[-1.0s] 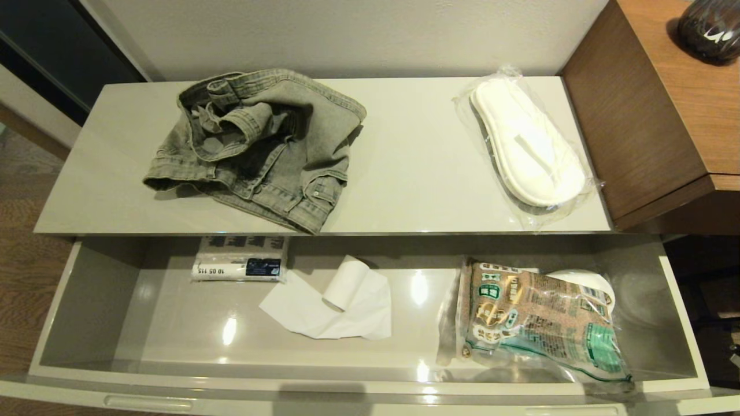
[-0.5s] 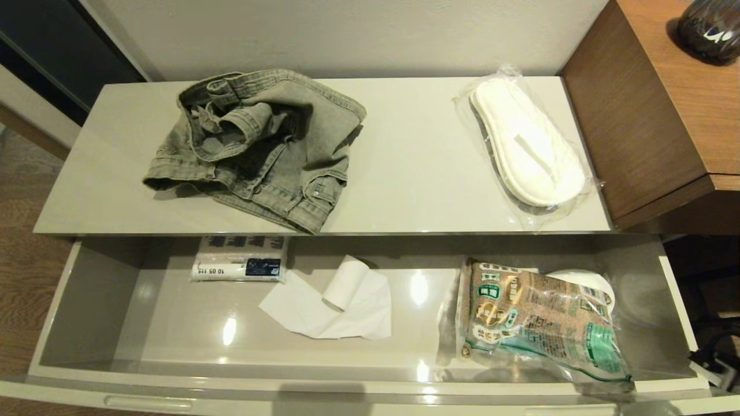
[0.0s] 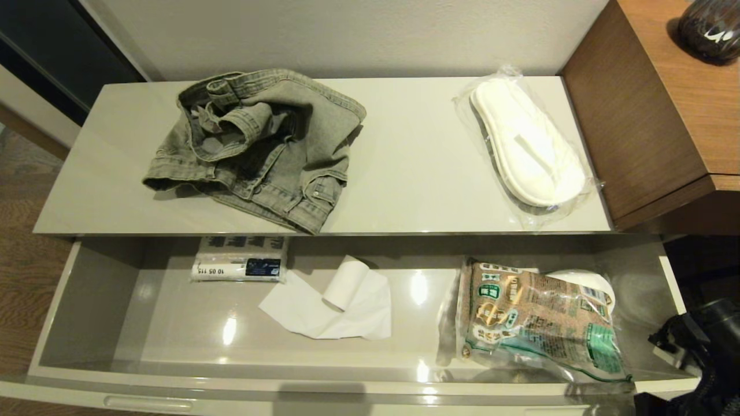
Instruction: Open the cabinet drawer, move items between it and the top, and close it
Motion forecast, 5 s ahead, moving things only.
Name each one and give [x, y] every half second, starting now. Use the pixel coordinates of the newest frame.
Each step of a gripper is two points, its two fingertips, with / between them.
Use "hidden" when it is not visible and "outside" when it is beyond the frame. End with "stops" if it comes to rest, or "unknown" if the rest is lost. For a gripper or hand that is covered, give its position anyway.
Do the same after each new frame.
glossy cream cabinet drawer: [368, 326] [363, 268] [365, 259] [367, 253] stops
robot's right gripper: outside [597, 302]/[599, 303] [625, 275]/[626, 276] [628, 276]/[630, 278] [626, 272]/[627, 273] [612, 272]/[614, 273] [594, 260]/[595, 261] [585, 261]/[586, 262] [590, 261]/[591, 262] [710, 267]/[713, 268] outside

